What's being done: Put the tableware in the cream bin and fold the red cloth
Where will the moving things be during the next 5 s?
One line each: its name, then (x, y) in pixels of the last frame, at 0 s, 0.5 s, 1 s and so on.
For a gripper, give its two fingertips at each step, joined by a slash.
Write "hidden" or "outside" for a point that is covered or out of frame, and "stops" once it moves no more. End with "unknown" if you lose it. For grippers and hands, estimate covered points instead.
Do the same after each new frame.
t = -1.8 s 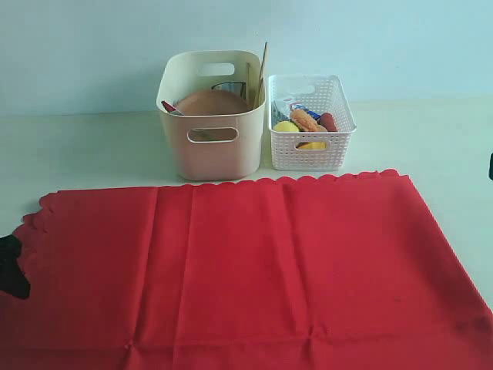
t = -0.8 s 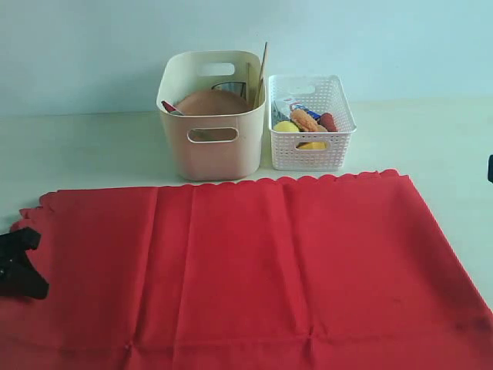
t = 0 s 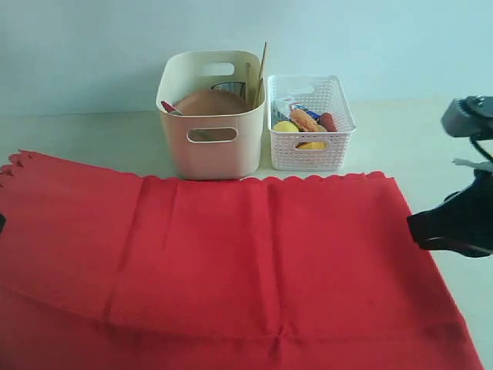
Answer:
red cloth: (220, 272) (227, 267) (233, 262) (291, 275) (298, 279) stops
robot's left gripper: (23, 233)/(25, 232) (28, 175)/(30, 174) (177, 123)/(179, 122) (369, 208)/(372, 208) (362, 262)/(421, 271) (403, 277)/(472, 313) (248, 240)/(303, 281) (253, 292)/(313, 309) (326, 327)/(385, 340) outside (284, 228)/(285, 229)
robot's right gripper: (424, 235)/(424, 235) (378, 282)/(378, 282) (364, 274)/(364, 274) (363, 269)/(363, 269) (453, 238)/(453, 238) (480, 225)/(480, 225) (437, 227)/(438, 227) (421, 231)/(421, 231) (420, 231)/(421, 231) (424, 229)/(426, 229) (391, 259)/(424, 260)

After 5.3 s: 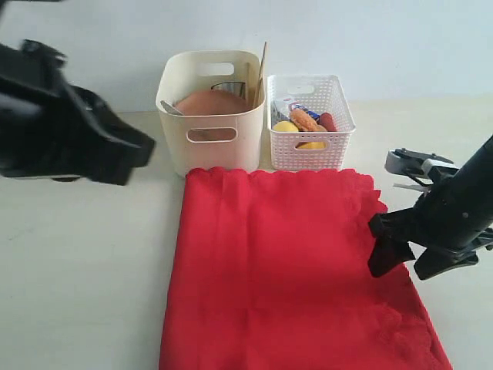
red cloth: (296, 277) (295, 277) (294, 277) (300, 278) (306, 279) (357, 278) (422, 276) (467, 273) (483, 261) (474, 235) (478, 213)
robot's left gripper: (177, 157)/(177, 157) outside outside outside outside outside outside outside outside outside outside
robot's right gripper: (372, 272)/(417, 275) (367, 284)/(412, 288) (358, 287)/(395, 291) (358, 287)/(395, 291) (379, 289)/(382, 289) (448, 306)/(450, 305) outside outside outside outside outside

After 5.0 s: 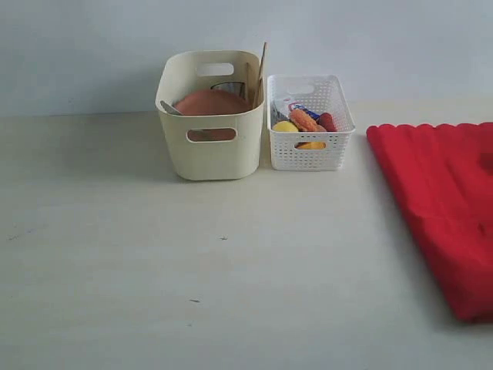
red cloth: (478, 213) (466, 195) (454, 178) (442, 160) stops

